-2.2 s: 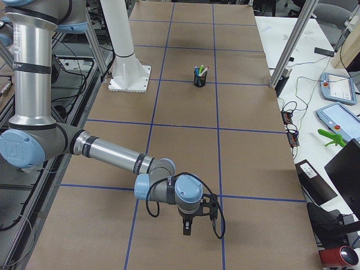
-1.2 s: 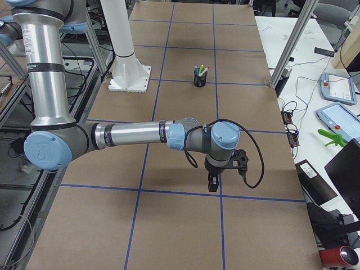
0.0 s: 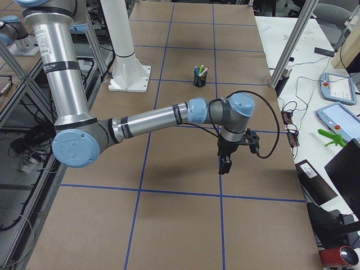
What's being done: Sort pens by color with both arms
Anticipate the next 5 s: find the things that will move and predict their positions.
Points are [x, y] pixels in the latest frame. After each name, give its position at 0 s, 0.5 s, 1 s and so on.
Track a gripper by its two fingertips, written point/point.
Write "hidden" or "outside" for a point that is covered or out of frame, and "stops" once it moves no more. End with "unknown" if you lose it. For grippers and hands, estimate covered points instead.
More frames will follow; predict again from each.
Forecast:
robot's right gripper: [220, 155]/[222, 172] [236, 127]/[239, 141] [237, 108]/[242, 120] [231, 88]/[233, 99] [218, 72]/[211, 80] [208, 66]/[199, 70] [200, 64]/[192, 69] [196, 66]/[190, 70] stops

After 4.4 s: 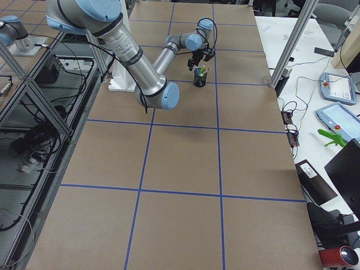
blue pen: [199, 76] [199, 76] [199, 76] [199, 76] [199, 76] [199, 76] [200, 76] [200, 75] [203, 62] [211, 58] [227, 64]
robot's left gripper: outside outside outside outside outside outside outside outside outside [217, 1]/[217, 5] [216, 16]/[217, 20]
robot's right gripper: [196, 66]/[190, 70] [197, 66]/[192, 70] [199, 66]/[194, 70] [199, 65]/[194, 70] [197, 67]/[192, 71] [196, 68]/[192, 71] [195, 69]/[194, 71] [197, 67]/[196, 68] [197, 54]/[196, 55] [207, 45]/[206, 47] [224, 52]/[225, 54]

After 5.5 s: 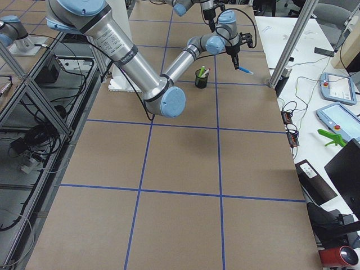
blue pen: [244, 70] [235, 80] [226, 90] [220, 92] [218, 89] [218, 87] stops
robot's left gripper: [214, 34]/[215, 38] [210, 52]/[212, 55] [210, 63]/[212, 67] [209, 68]/[210, 71] [209, 69]/[209, 71] [210, 69]/[211, 71] [211, 69]/[211, 70] [211, 69]/[211, 70] [212, 59]/[212, 60] [224, 48]/[224, 49] [238, 46]/[238, 47]
robot's right gripper: [236, 67]/[237, 69] [237, 78]/[237, 80] [234, 82]/[234, 84] [238, 80]/[238, 88] [243, 82]/[242, 92] [247, 84]/[244, 95] [247, 85]/[244, 96] [247, 86]/[244, 97] [247, 85]/[244, 96] [240, 78]/[236, 89] [226, 79]/[218, 90]

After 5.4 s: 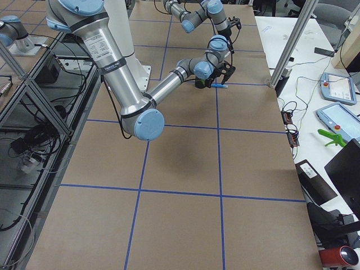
white marker with red cap: hidden [221, 61] [223, 69] [224, 78] stops
robot's left gripper: [232, 52]/[233, 53] [226, 58]/[227, 60] [229, 63]/[229, 64] [229, 65]/[230, 67] [230, 57]/[233, 65] [230, 43]/[232, 49] [228, 27]/[229, 34] [227, 17]/[227, 24] [226, 11]/[225, 17] [226, 7]/[225, 14] [226, 7]/[225, 13]
robot's right gripper: [217, 77]/[209, 87] [208, 75]/[198, 83] [204, 71]/[195, 79] [200, 69]/[192, 77] [199, 71]/[192, 77] [200, 71]/[194, 77] [201, 70]/[195, 76] stops

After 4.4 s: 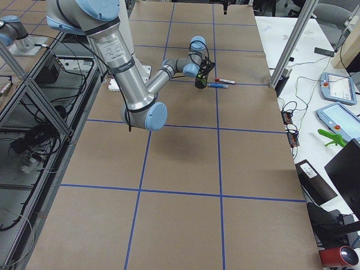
green highlighter pen: [202, 79] [202, 78] [202, 78] [202, 78] [202, 78] [202, 78] [203, 76] [204, 72] [208, 66] [214, 59] [219, 52]
robot's right gripper: [200, 71]/[197, 75] [200, 71]/[197, 75] [201, 69]/[196, 74] [199, 69]/[195, 73] [198, 70]/[194, 74] [197, 71]/[195, 73] [197, 70]/[195, 72] [199, 66]/[198, 68] [201, 59]/[199, 60] [205, 48]/[203, 50] [215, 43]/[213, 46]

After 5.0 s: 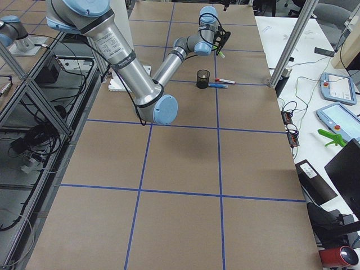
green highlighter pen: [219, 52] [224, 55] [229, 59] [228, 64] [223, 70] [218, 75] stops
robot's left gripper: [223, 5]/[224, 10] [221, 4]/[222, 8] [221, 4]/[222, 9] [221, 4]/[222, 9] [222, 8]/[225, 13] [220, 20]/[226, 24] [217, 32]/[226, 35] [210, 47]/[221, 50] [200, 62]/[213, 63] [199, 72]/[212, 72] [200, 77]/[210, 77]
robot's right gripper: [214, 44]/[212, 46] [231, 46]/[230, 49] [228, 55]/[228, 58] [222, 60]/[222, 63] [224, 58]/[223, 66] [234, 52]/[231, 63] [233, 62]/[230, 76] [232, 96]/[232, 111] [222, 124]/[224, 137] [208, 139]/[208, 156] [201, 151]/[198, 168]

